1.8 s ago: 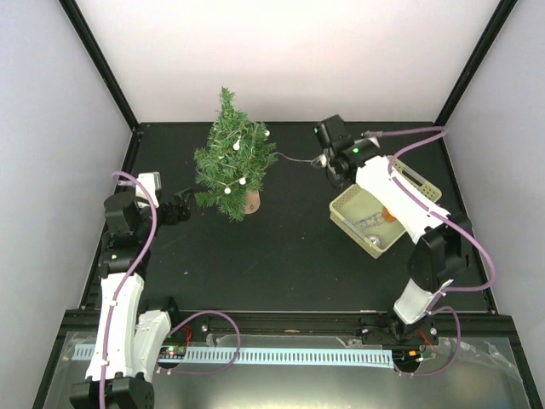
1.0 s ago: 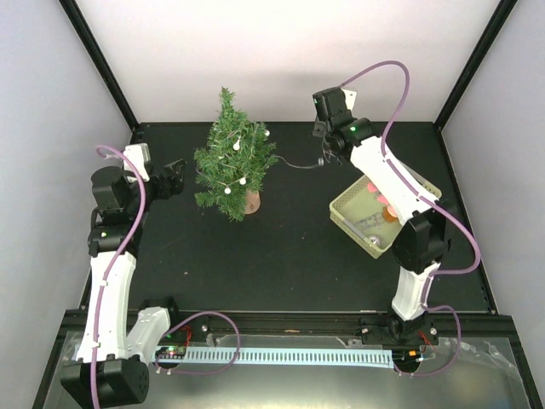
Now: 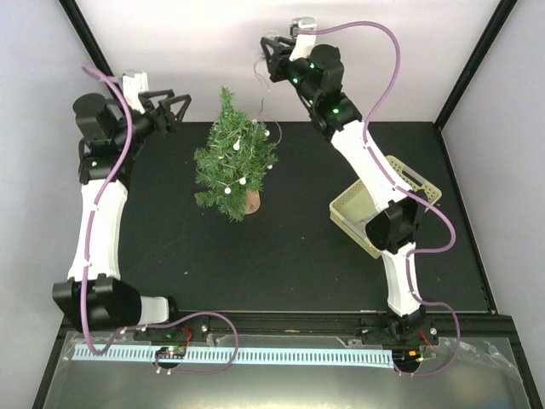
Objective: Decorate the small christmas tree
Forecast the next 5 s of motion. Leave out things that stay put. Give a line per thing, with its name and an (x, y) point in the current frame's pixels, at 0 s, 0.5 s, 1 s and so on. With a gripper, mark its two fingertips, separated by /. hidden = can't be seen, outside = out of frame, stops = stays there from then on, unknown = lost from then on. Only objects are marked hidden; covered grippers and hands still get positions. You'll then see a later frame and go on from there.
clear battery box of the string lights: (271, 41) (232, 56) (216, 62) (216, 61) (211, 65) (205, 64) (200, 67) (201, 80) (182, 108) (183, 129) (186, 148)
robot's left gripper: (171, 92)/(188, 98) (188, 81)/(200, 89) (198, 72)/(209, 83) (201, 70)/(209, 78) (208, 75)/(213, 80) (205, 72)/(210, 76) (199, 74)/(203, 76) (201, 87)/(204, 87) (183, 115)/(186, 114) (184, 133)/(187, 132) (188, 153)/(191, 152)
robot's right gripper: (264, 40)/(274, 39) (213, 66)/(221, 62) (209, 66)/(217, 62) (210, 66)/(219, 62) (206, 70)/(215, 66) (208, 75)/(222, 67) (225, 82)/(256, 63) (245, 92)/(278, 72) (260, 108)/(293, 89) (277, 118)/(310, 100) (287, 124)/(321, 106)

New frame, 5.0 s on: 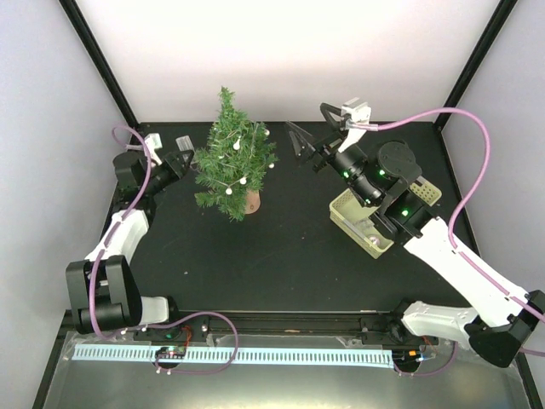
clear battery box of the string lights: (186, 149) (186, 154) (190, 163) (196, 171) (204, 181) (207, 191) (206, 194) (207, 194) (210, 193) (212, 192) (217, 196)
robot's left gripper: (188, 154)/(191, 152) (189, 158)/(191, 156) (192, 166)/(193, 164) (201, 177)/(203, 175) (208, 186)/(211, 185) (211, 188)/(214, 189) (207, 192)/(210, 193) (209, 192)/(212, 192) (213, 191)/(215, 191) (212, 186)/(214, 186) (218, 192)/(220, 192)
robot's right gripper: (288, 124)/(322, 106) (298, 126)/(333, 108) (300, 130)/(335, 113) (300, 131)/(334, 115) (298, 139)/(331, 124) (295, 168)/(323, 155) (294, 174)/(320, 160) stops

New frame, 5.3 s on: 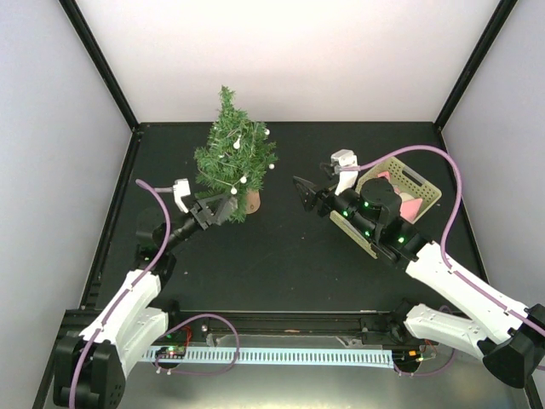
clear battery box of the string lights: (225, 209) (251, 221) (251, 222) (251, 223) (250, 224) (250, 224) (250, 223) (250, 223) (252, 222) (254, 221) (258, 220)
robot's left gripper: (222, 196)/(226, 196) (223, 204)/(228, 204) (215, 211)/(227, 211) (218, 227)/(225, 225) (223, 233)/(230, 229) (237, 234)/(241, 232) (248, 222)/(251, 221) (246, 224)/(251, 222) (237, 230)/(247, 226) (248, 223)/(253, 221) (252, 222)/(258, 219)
robot's right gripper: (294, 179)/(320, 166) (294, 182)/(320, 168) (287, 203)/(304, 190) (280, 206)/(294, 192) (279, 207)/(293, 192) (280, 208)/(294, 194) (282, 206)/(296, 192) (284, 206)/(298, 192) (286, 205)/(300, 190) (288, 204)/(303, 190) (292, 204)/(309, 188)

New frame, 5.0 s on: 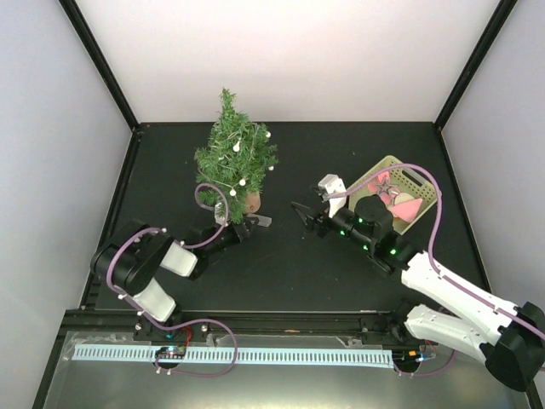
silver star ornament: (385, 188) hidden hidden hidden (385, 188) (384, 190) (382, 192) (378, 195) (376, 197) stops
robot's left gripper: (250, 222)/(258, 220) (223, 229)/(242, 224) (195, 218)/(218, 222) (223, 218)/(243, 236) (220, 222)/(240, 244) (219, 221)/(240, 243) stops
robot's right gripper: (292, 204)/(310, 188) (308, 204)/(338, 188) (341, 182)/(377, 180) (382, 183)/(398, 185) (388, 181)/(406, 186) (381, 183)/(403, 189) (372, 182)/(388, 186) (379, 174)/(385, 176) (378, 180)/(392, 183) (375, 190)/(391, 194) (371, 189)/(384, 193)

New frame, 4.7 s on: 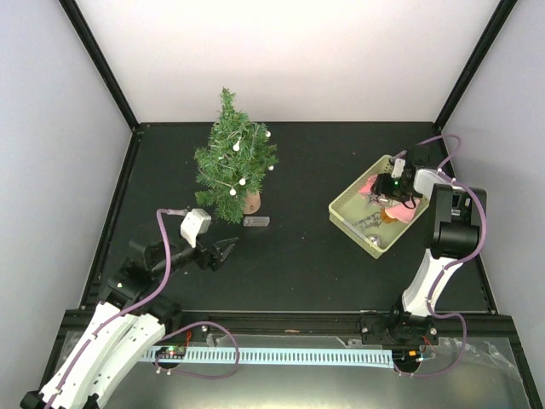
silver star ornament: (375, 198) (373, 199) (370, 199) (368, 201) (366, 204) (364, 208) (363, 210) stops
robot's right gripper: (372, 189)/(387, 193) (371, 191)/(384, 195) (374, 194)/(386, 199) (373, 194)/(385, 199) (370, 193)/(381, 197) (364, 195)/(374, 200) (366, 199)/(376, 203) (368, 209)/(381, 209) (366, 215)/(378, 213) (367, 219)/(375, 217) (367, 217)/(369, 216)

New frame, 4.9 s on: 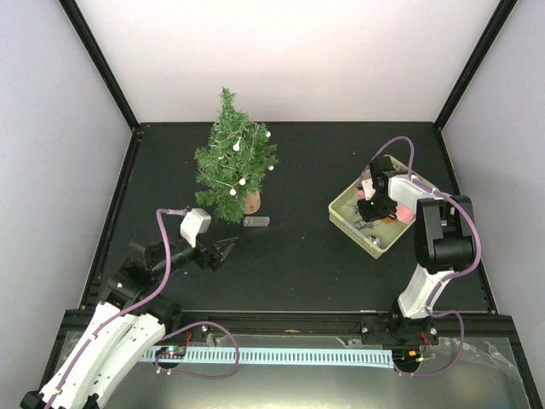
robot's right gripper: (367, 218)/(369, 217) (373, 210)/(375, 209) (369, 215)/(378, 211) (365, 219)/(375, 214) (368, 216)/(373, 214) (363, 203)/(372, 200) (367, 209)/(374, 203) (365, 208)/(371, 202) (361, 217)/(366, 212) stops

